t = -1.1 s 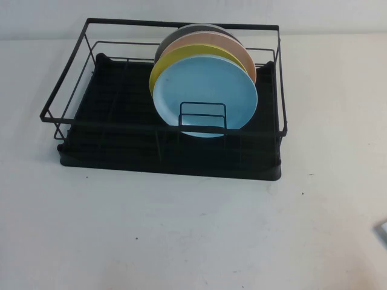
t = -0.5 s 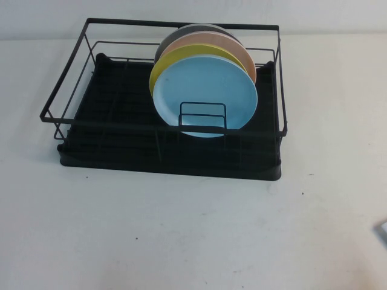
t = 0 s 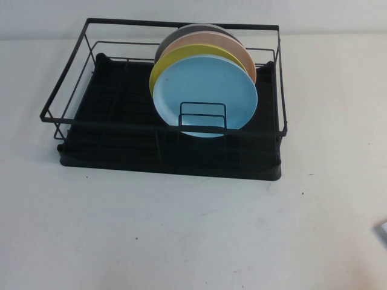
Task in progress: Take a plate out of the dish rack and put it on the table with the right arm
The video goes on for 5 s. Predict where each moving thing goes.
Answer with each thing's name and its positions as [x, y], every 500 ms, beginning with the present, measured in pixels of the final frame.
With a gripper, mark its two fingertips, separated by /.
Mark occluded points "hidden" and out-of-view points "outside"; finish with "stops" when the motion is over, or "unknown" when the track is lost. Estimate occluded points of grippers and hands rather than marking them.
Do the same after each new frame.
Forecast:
light blue plate: [205, 96] [205, 96] [205, 96] [205, 96] [205, 96] [205, 96] [205, 96] [205, 96] [206, 96] [208, 109] [213, 139]
robot's right gripper: outside outside outside outside outside [277, 112]/[278, 111] [218, 81]/[227, 65] [199, 67]/[206, 51] [203, 75]/[208, 60] [209, 73]/[211, 67] outside

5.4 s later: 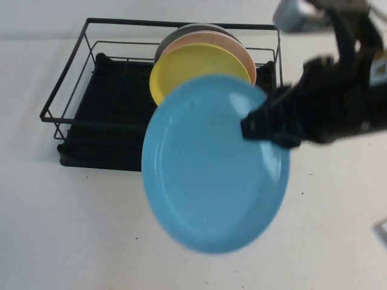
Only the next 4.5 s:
light blue plate: [216, 164] [213, 201] [211, 210] [207, 209] [206, 217] stops
robot's right gripper: [247, 125]/[254, 123] [234, 207]/[240, 209] [245, 201]/[251, 203] [241, 206]/[254, 211] [240, 190]/[261, 194] [306, 209]/[306, 209] [355, 250]/[355, 250] outside outside outside

